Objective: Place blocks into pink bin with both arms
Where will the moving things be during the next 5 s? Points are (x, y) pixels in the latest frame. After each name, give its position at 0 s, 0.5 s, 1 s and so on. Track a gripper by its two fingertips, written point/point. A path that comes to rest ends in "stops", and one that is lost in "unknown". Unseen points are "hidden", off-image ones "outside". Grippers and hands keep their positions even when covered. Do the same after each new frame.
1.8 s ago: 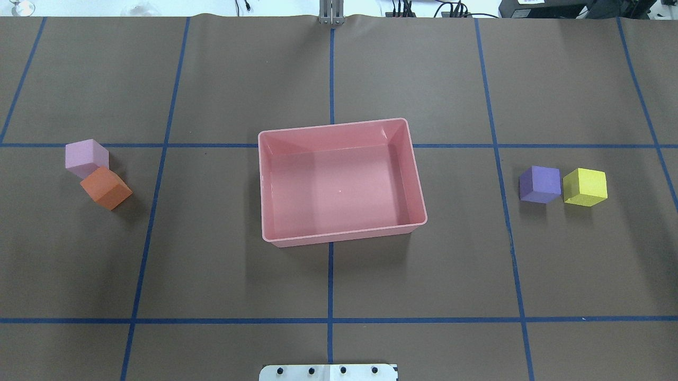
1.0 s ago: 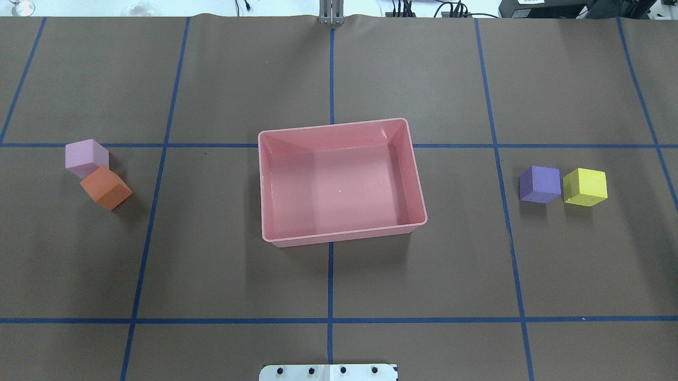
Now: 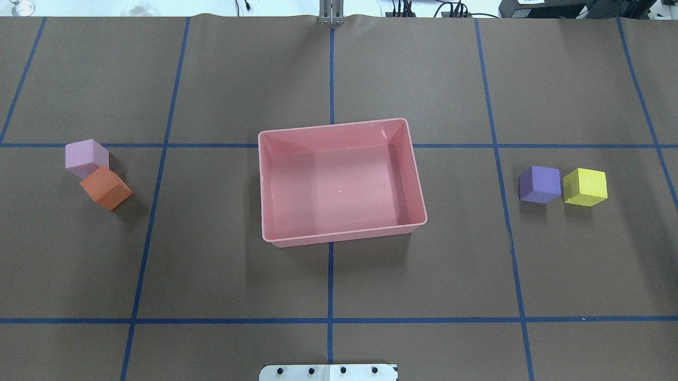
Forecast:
orange block: (106, 188) (106, 188) (106, 188) (106, 188) (106, 188) (106, 188) (107, 187) (110, 179) (127, 164) (176, 137) (212, 119)
robot's left gripper: outside/(10, 111) (55, 163)/(96, 144) (73, 179)/(113, 159) (78, 187)/(117, 169) (81, 193)/(121, 176) (86, 194)/(123, 178) (92, 189)/(118, 179) (85, 181)/(113, 171) (109, 164)/(135, 154) (154, 138)/(179, 125) (226, 120)/(249, 102)
robot's right gripper: outside outside outside outside outside outside outside outside outside (642, 130)/outside (599, 157)/(638, 162)

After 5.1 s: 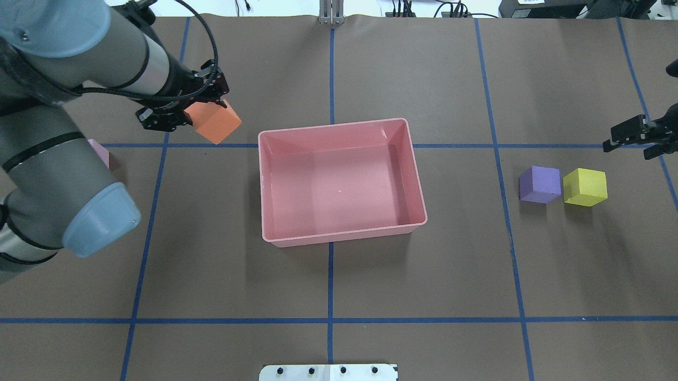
orange block: (213, 119) (301, 117) (318, 123) (319, 127) (321, 130) (322, 134) (325, 138) (339, 176) (346, 197) stops
yellow block: (585, 187) (585, 187) (585, 187) (585, 187) (585, 187) (587, 187) (588, 179) (594, 143) (554, 101) (469, 106) (399, 125)
robot's left gripper: (234, 119)/(257, 101) (287, 121)/(309, 102) (301, 127)/(323, 109) (301, 130)/(323, 112) (303, 135)/(325, 117) (304, 136)/(325, 119) (307, 142)/(332, 121) (293, 145)/(333, 117) (207, 148)/(253, 133) (80, 120)/(128, 119) (31, 120)/(80, 124)
robot's right gripper: (597, 160)/(636, 165) (582, 179)/(620, 182) (578, 184)/(616, 186) (572, 187)/(610, 188) (570, 189)/(608, 190) (571, 187)/(605, 188) (575, 176)/(599, 177) (587, 137)/(609, 143) (549, 94)/(569, 105) (456, 99)/(479, 109) (380, 123)/(408, 130)

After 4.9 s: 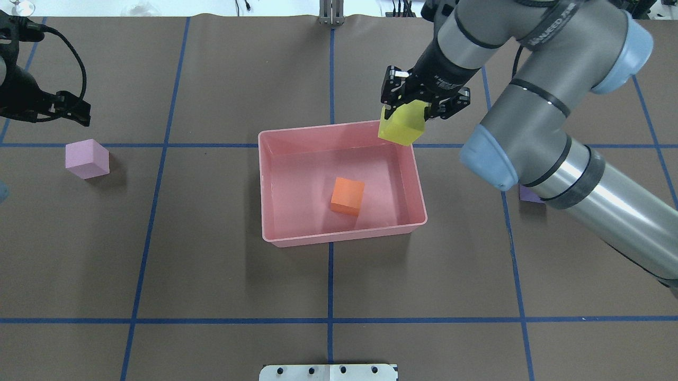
yellow block: (403, 122) (378, 143) (374, 148) (374, 150) (374, 151) (372, 153) stops
light pink block: (87, 159) (87, 159) (87, 159) (87, 159) (87, 159) (87, 159) (89, 156) (83, 135) (162, 124) (270, 134) (304, 157)
robot's left gripper: (35, 118)/(84, 122) (31, 128)/(76, 131) (36, 132)/(78, 131) (51, 140)/(91, 137) (60, 148)/(100, 145) (65, 154)/(101, 151) (72, 149)/(96, 146) (65, 120)/(92, 115) (130, 94)/(155, 82) (255, 132)/(277, 116) (285, 154)/(307, 140)
robot's right gripper: (389, 117)/(416, 124) (362, 141)/(390, 145) (359, 145)/(387, 148) (359, 147)/(387, 150) (360, 148)/(387, 151) (350, 144)/(394, 149) (355, 125)/(400, 131) (426, 101)/(471, 103) (522, 118)/(565, 117) (553, 133)/(596, 135) (541, 153)/(582, 154)

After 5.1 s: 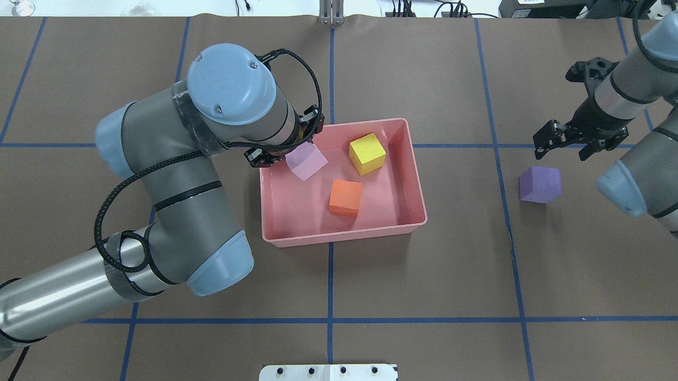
purple block: (539, 184) (539, 184) (539, 184) (538, 184) (543, 172) (539, 114) (480, 114) (393, 148) (348, 178) (334, 194) (308, 199)
robot's left gripper: (286, 155)/(307, 141) (286, 157)/(309, 143) (276, 160)/(316, 137) (275, 160)/(315, 136) (275, 158)/(314, 135) (241, 153)/(285, 137) (149, 144)/(197, 137) (99, 135)/(148, 133) (83, 137)/(133, 136) (80, 139)/(130, 137) (50, 147)/(102, 148)
robot's right gripper: (539, 157)/(580, 158) (530, 174)/(570, 174) (528, 181)/(567, 181) (525, 187)/(562, 186) (534, 167)/(560, 167) (538, 103)/(564, 109) (483, 88)/(510, 97) (381, 144)/(411, 150) (333, 176)/(361, 181) (316, 180)/(352, 188) (326, 155)/(372, 167)

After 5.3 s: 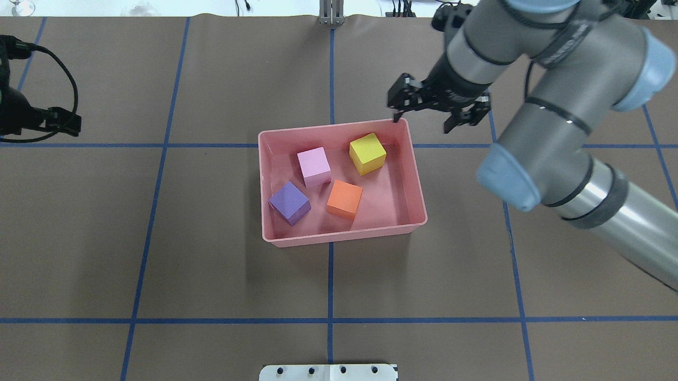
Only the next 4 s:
robot's left gripper: (3, 122)/(57, 126) outside outside outside stops
robot's right gripper: (424, 113)/(470, 120) (605, 100)/(650, 92) outside outside outside stops

